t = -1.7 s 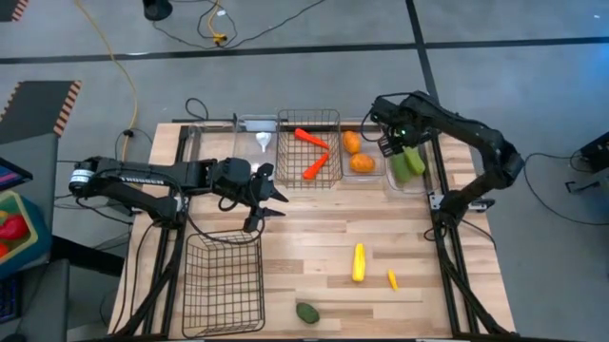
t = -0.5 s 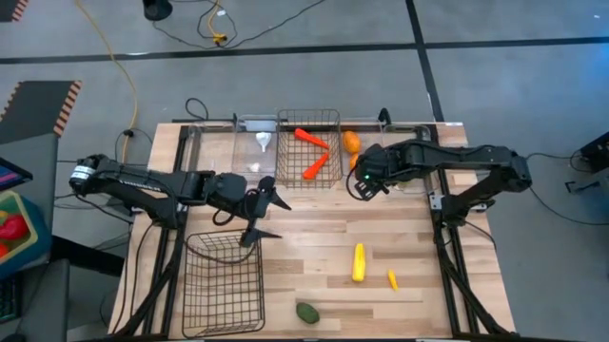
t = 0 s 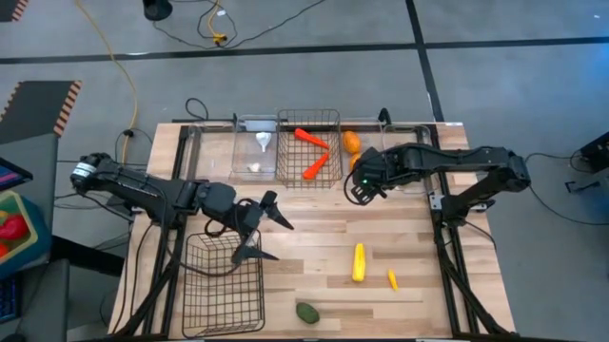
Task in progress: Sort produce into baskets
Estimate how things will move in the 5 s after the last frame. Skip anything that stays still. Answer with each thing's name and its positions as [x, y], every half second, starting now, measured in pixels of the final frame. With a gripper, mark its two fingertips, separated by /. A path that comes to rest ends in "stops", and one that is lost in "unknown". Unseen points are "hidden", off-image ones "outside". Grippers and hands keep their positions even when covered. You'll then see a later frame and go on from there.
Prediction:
robot's left gripper: [293, 229]/[280, 257] [314, 242]/[298, 271] [323, 279]/[305, 301] [321, 291]/[304, 314] [320, 296]/[308, 321] [313, 299]/[305, 320] [320, 294]/[315, 305] [298, 268]/[293, 281] [266, 260]/[263, 274] [237, 246]/[235, 260] [235, 244]/[234, 258]

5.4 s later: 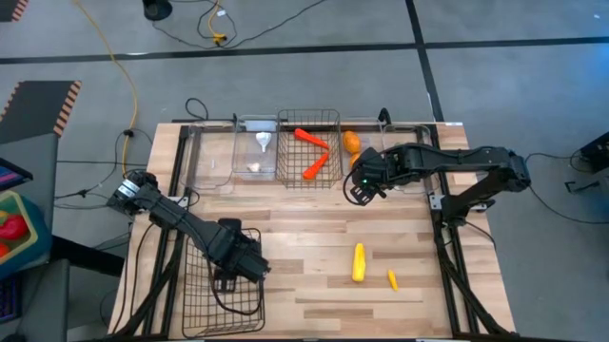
large yellow corn: [359, 262] [359, 262] [359, 262] [359, 262] [359, 262] [357, 260] [344, 261] [324, 262] [304, 262] [299, 263] [299, 264]
robot's left gripper: [230, 251]/[228, 268] [235, 242]/[232, 264] [248, 248]/[245, 271] [276, 252]/[270, 275] [285, 254]/[278, 276] [285, 254]/[277, 276] [288, 254]/[277, 275] [298, 253]/[287, 274] [303, 248]/[293, 267] [301, 253]/[296, 262] [301, 254]/[297, 261]
robot's right gripper: [363, 185]/[375, 175] [362, 192]/[374, 182] [362, 225]/[375, 217] [358, 268]/[372, 260] [353, 277]/[367, 270] [354, 276]/[366, 270] [346, 277]/[353, 272] [314, 278]/[319, 271] [306, 278]/[310, 271] stops

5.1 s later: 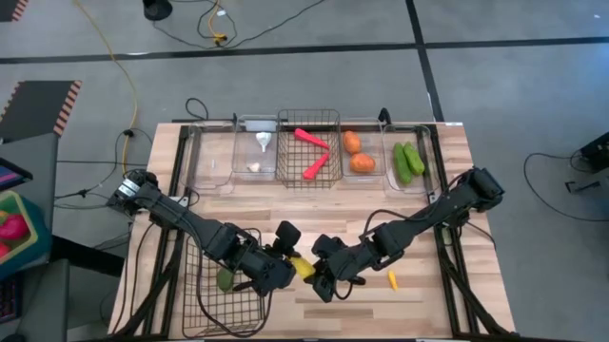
large yellow corn: [299, 264] [298, 261] [298, 262] hidden hidden hidden [213, 178] stops
robot's left gripper: [301, 254]/[297, 261] [301, 253]/[297, 260] [295, 251]/[291, 258] [268, 222]/[265, 229] [226, 168]/[227, 175] [204, 161]/[206, 169] [207, 158]/[210, 172] stops
robot's right gripper: [304, 281]/[309, 271] [302, 278]/[307, 267] [310, 259]/[315, 248] [326, 244]/[333, 233] [327, 249]/[333, 238] [327, 249]/[333, 238] [328, 250]/[334, 239] [369, 259]/[377, 248] [388, 270]/[398, 261] [388, 275]/[394, 270] [388, 277]/[394, 272]

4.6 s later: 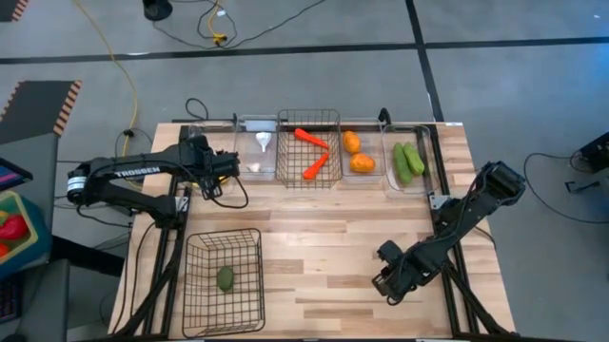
small yellow corn: hidden hidden hidden hidden hidden hidden [389, 279] hidden hidden [344, 271] [322, 248]
robot's left gripper: [208, 160]/[212, 173] [208, 160]/[212, 173] [208, 161]/[212, 174] [208, 161]/[213, 175] [208, 161]/[213, 175] [208, 161]/[213, 175] [212, 160]/[216, 174] [212, 160]/[216, 174] [212, 161]/[217, 175] [221, 166]/[225, 180] [251, 188]/[252, 201]
robot's right gripper: [386, 276]/[393, 271] [388, 277]/[394, 272] [390, 275]/[394, 272] [383, 276]/[385, 275] [370, 274]/[370, 274] [372, 279]/[375, 276] [374, 286]/[380, 277] [381, 284]/[388, 276] [383, 283]/[388, 278] [366, 283]/[367, 281] [314, 248]/[315, 246]

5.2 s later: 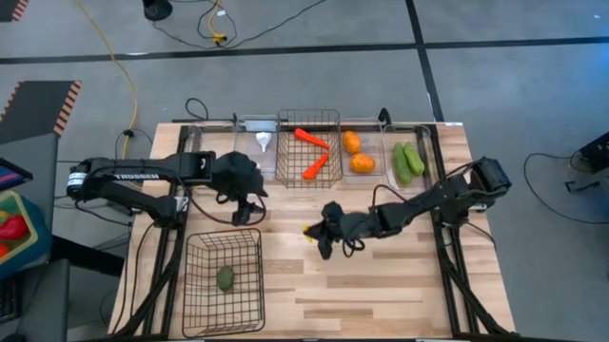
small yellow corn: [307, 233] [299, 223] [294, 213] [294, 209] [294, 210] [294, 210] [295, 211] [295, 212] [295, 211] [270, 188] [229, 153]
robot's left gripper: [266, 196]/[265, 210] [285, 199]/[283, 213] [291, 202]/[288, 218] [298, 198]/[297, 214] [305, 201]/[304, 214] [302, 205]/[302, 212] [296, 203]/[296, 210] [296, 204]/[296, 209] [296, 207]/[296, 207] [292, 198]/[292, 198] [235, 146]/[235, 146]
robot's right gripper: [305, 234]/[306, 232] [296, 223]/[296, 221] [293, 212]/[293, 209] [293, 210]/[293, 207] [293, 212]/[293, 209] [293, 214]/[293, 211] [293, 214]/[293, 211] [293, 213]/[293, 211] [293, 213]/[293, 210] [292, 214]/[294, 203] [292, 208]/[295, 198]

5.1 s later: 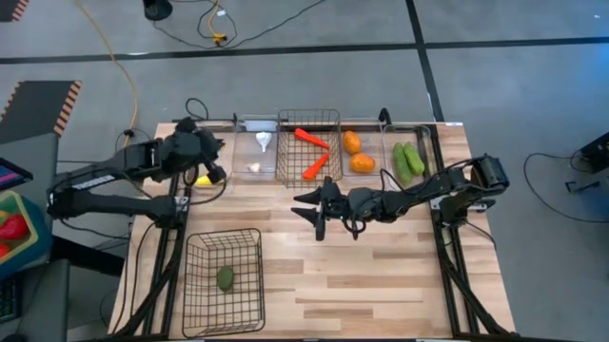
small yellow corn: [221, 145] [216, 152] [211, 160] [207, 165] hidden hidden hidden [207, 165] [207, 165] hidden hidden
robot's left gripper: [225, 142]/[226, 143] [216, 145]/[218, 148] [214, 142]/[220, 149] [212, 150]/[212, 151] [231, 170]/[231, 170] [238, 177]/[238, 177] [239, 180]/[239, 180] [242, 187]/[242, 187] [242, 187]/[242, 187] [233, 183]/[233, 183] [233, 185]/[233, 185]
robot's right gripper: [292, 208]/[295, 198] [292, 208]/[295, 199] [294, 204]/[296, 194] [326, 190]/[328, 179] [364, 179]/[364, 179] [368, 191]/[368, 191] [370, 195]/[370, 195] [370, 195]/[370, 194] [370, 196]/[370, 196] [375, 190]/[375, 190] [381, 189]/[381, 188]

